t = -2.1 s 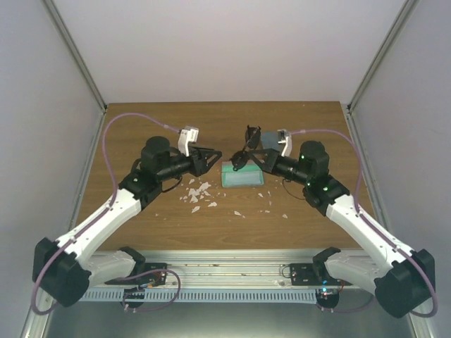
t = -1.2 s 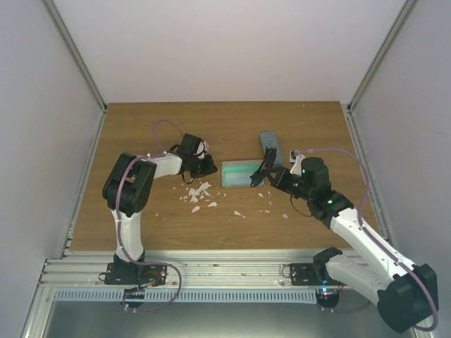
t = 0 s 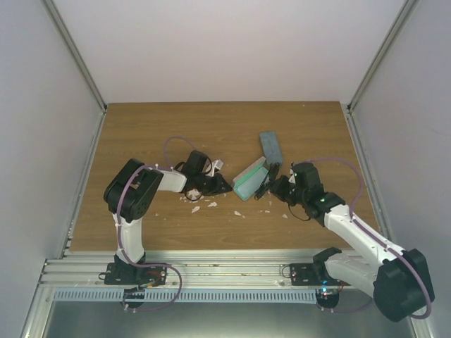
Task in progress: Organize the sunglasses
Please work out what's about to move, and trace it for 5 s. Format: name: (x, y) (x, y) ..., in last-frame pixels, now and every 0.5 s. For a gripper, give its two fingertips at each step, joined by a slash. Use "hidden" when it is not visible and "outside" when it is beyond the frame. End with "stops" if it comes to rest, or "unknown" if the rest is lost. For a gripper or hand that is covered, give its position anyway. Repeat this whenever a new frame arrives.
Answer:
dark sunglasses: (267, 181) (265, 186) (262, 188) (262, 186) (261, 182) (258, 181) (256, 184) stops
robot's left gripper: (230, 190)/(232, 190) (219, 189)/(222, 188) (208, 185)/(213, 184) (203, 187)/(208, 185) (202, 188)/(208, 187) (202, 189)/(208, 187) (202, 189)/(208, 188) (202, 190)/(208, 189) (202, 191)/(208, 190) (202, 192)/(208, 190) (208, 192)/(216, 191)
robot's right gripper: (269, 185)/(269, 185) (267, 189)/(267, 189) (264, 193)/(264, 193) (263, 188)/(264, 188) (263, 186)/(263, 186) (258, 184)/(258, 184) (254, 188)/(254, 188) (259, 188)/(259, 189) (259, 187)/(260, 189) (256, 184)/(259, 190) (260, 186)/(264, 193)

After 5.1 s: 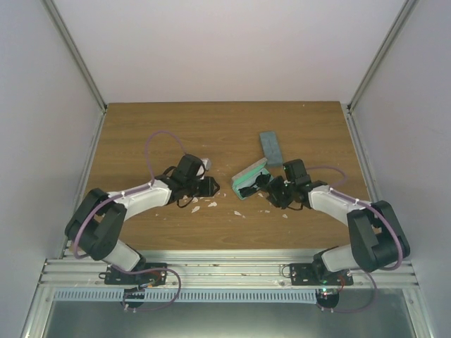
dark sunglasses: (255, 186) (255, 186) (257, 185) (259, 184) (261, 182) (261, 182) (260, 181) (261, 180) (264, 181) (263, 175) (259, 168)
robot's left gripper: (211, 188)/(219, 187) (222, 185)/(226, 184) (230, 190)/(234, 189) (234, 195)/(238, 194) (234, 195)/(238, 194) (234, 195)/(238, 194) (234, 195)/(238, 194) (234, 195)/(238, 194) (234, 195)/(238, 194) (227, 184)/(233, 183) (236, 176)/(245, 177)
robot's right gripper: (262, 189)/(267, 197) (263, 191)/(269, 198) (260, 189)/(265, 194) (263, 190)/(267, 193) (263, 187)/(266, 190) (264, 182)/(267, 185) (266, 183)/(266, 183) (267, 181)/(267, 181) (270, 182)/(270, 182) (273, 181)/(273, 181) (266, 168)/(266, 168)

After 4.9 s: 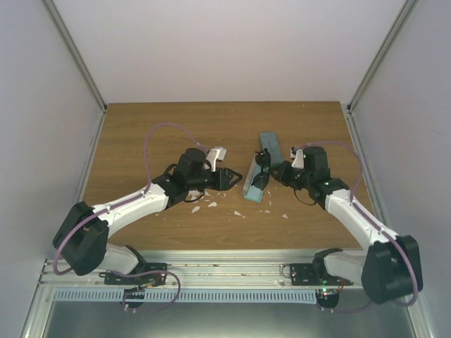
dark sunglasses: (261, 169) (256, 169) (252, 169) (252, 169) (254, 170) (259, 167) (268, 172) (267, 177) (264, 180) (263, 181) (260, 181)
robot's left gripper: (233, 176)/(242, 177) (244, 174)/(251, 174) (250, 171)/(252, 171) (253, 171)/(254, 171) (255, 172)/(255, 172) (234, 169)/(240, 168) (218, 177)/(225, 176) (211, 181)/(219, 180) (209, 181)/(216, 180) stops
robot's right gripper: (269, 170)/(269, 170) (261, 167)/(261, 167) (260, 169)/(260, 169) (259, 169)/(259, 169) (259, 169)/(259, 169) (263, 167)/(263, 167) (277, 173)/(277, 173) (269, 177)/(269, 177) (267, 180)/(267, 180) (264, 180)/(266, 182) (260, 178)/(264, 181)

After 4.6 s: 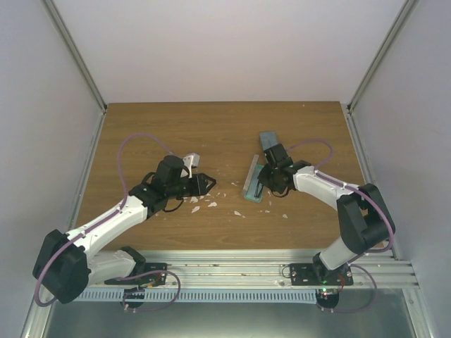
grey glasses case with green lining: (256, 179) (256, 179) (256, 179) (256, 179) (257, 180) (256, 181) (256, 182) (256, 182) (255, 182) (249, 170) (243, 156)
robot's left gripper: (207, 182)/(215, 181) (206, 183)/(214, 182) (212, 187)/(221, 186) (232, 174)/(238, 173) (244, 178)/(247, 177) (255, 184)/(258, 184) (247, 174)/(254, 174) (204, 176)/(217, 174) (197, 187)/(211, 185) (200, 182)/(214, 180) (198, 181)/(212, 180)
robot's right gripper: (263, 180)/(266, 182) (259, 177)/(263, 180) (262, 177)/(267, 180) (270, 190)/(272, 191) (266, 192)/(266, 192) (264, 191)/(264, 191) (269, 179)/(278, 183) (244, 181)/(268, 185) (250, 194)/(266, 196) (238, 173)/(254, 172) (235, 165)/(251, 163)

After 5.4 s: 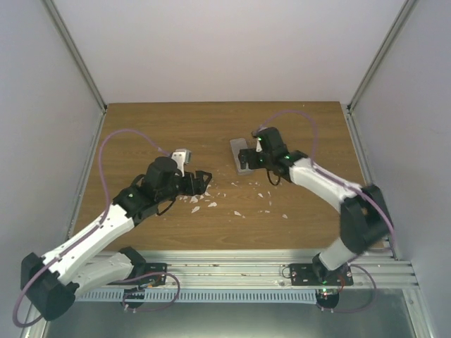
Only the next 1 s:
robot's left gripper: (191, 174)/(211, 175) (165, 161)/(191, 164) (122, 163)/(150, 163)
robot's right gripper: (240, 157)/(263, 154) (303, 154)/(333, 162) (352, 164)/(378, 183)

